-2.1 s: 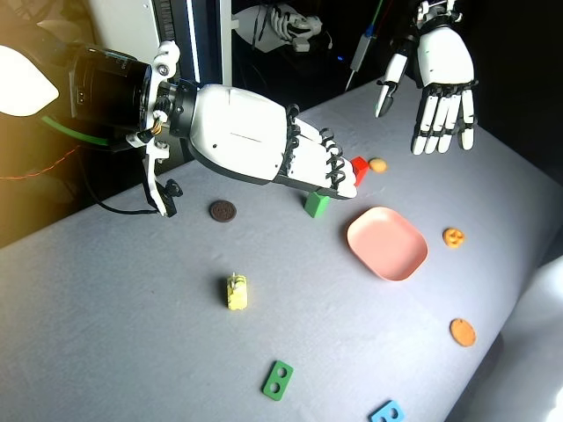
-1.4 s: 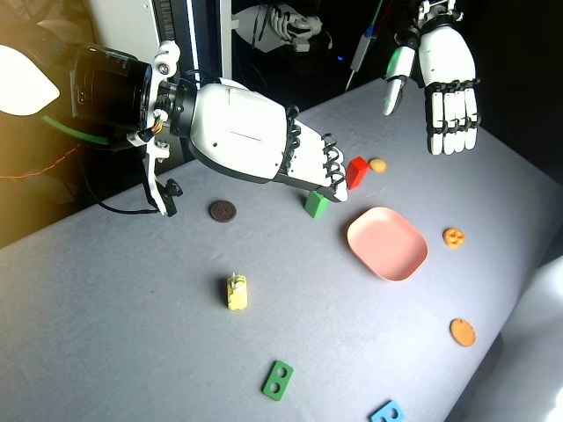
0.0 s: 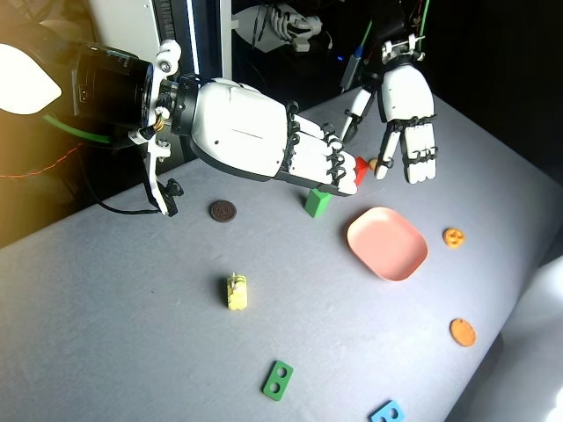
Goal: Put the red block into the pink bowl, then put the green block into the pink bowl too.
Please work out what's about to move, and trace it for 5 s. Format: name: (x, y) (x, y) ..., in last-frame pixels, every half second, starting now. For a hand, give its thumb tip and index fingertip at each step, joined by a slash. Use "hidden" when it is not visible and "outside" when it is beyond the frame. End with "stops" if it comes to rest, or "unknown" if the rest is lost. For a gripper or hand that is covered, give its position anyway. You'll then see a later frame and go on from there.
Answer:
red block: (356, 172) (356, 172) (356, 172) (356, 172) (356, 172) (356, 171) (358, 171) (359, 172) (371, 181) (385, 196) (382, 222)
right robot hand: (341, 144)/(379, 178) (340, 152)/(376, 186) (342, 156)/(375, 189) (340, 158)/(372, 191) (342, 158)/(373, 193) (351, 160)/(363, 182) (354, 160)/(365, 182) (356, 162)/(367, 183) (369, 169)/(381, 191) (386, 183)/(398, 202) (398, 201)/(404, 207)

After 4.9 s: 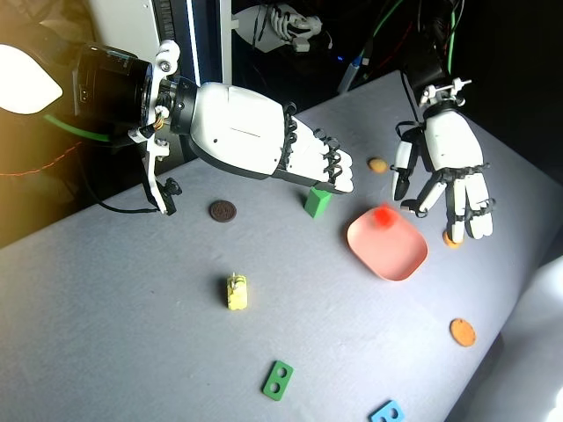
red block: (384, 216) (376, 244) stops
left robot hand: (286, 134)/(349, 163) (286, 136)/(349, 164) (289, 169)/(342, 202) (310, 170)/(361, 191) (320, 176)/(371, 187) (320, 183)/(370, 192) (309, 188)/(353, 202) (305, 189)/(344, 203) (309, 191)/(346, 205) stops
right robot hand: (396, 200)/(402, 206) (406, 207)/(412, 210) (376, 173)/(413, 211) (365, 136)/(416, 185) (357, 125)/(401, 174) (354, 123)/(390, 171) (356, 123)/(390, 170) (361, 125)/(392, 170) stops

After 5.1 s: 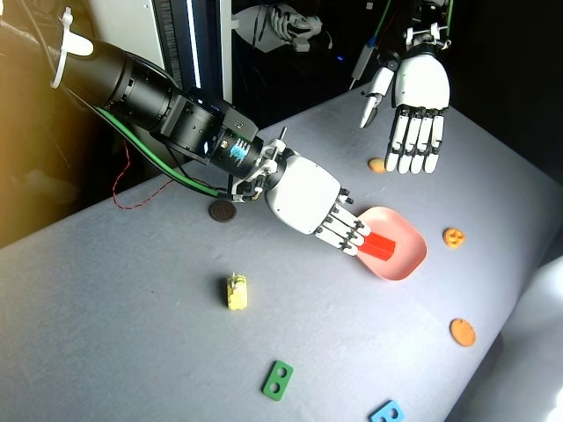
left robot hand: (309, 193)/(342, 207) (308, 194)/(335, 209) (307, 194)/(331, 210) (307, 194)/(330, 210) (310, 194)/(332, 210) (326, 188)/(350, 204) (357, 196)/(382, 211) (381, 207)/(407, 220) (380, 216)/(405, 229) (379, 218)/(410, 234) (389, 213)/(433, 234)
right robot hand: (361, 127)/(390, 171) (367, 130)/(396, 172) (367, 129)/(397, 171) (368, 129)/(398, 172) (369, 130)/(400, 172) (369, 130)/(400, 173) (370, 131)/(401, 173) (371, 131)/(401, 173) (372, 132)/(402, 174) (372, 132)/(403, 175) (367, 125)/(396, 168)

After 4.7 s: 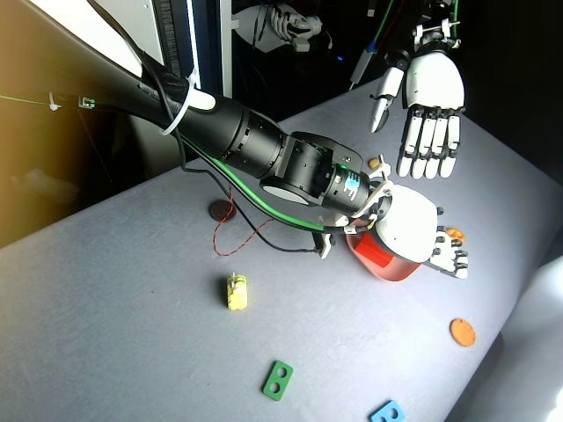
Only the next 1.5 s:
left robot hand: (379, 219)/(413, 237) (396, 209)/(446, 231) (414, 199)/(479, 225) (424, 193)/(499, 221)
right robot hand: (372, 132)/(403, 176) (363, 120)/(391, 162) (355, 109)/(379, 149) (349, 102)/(372, 141)

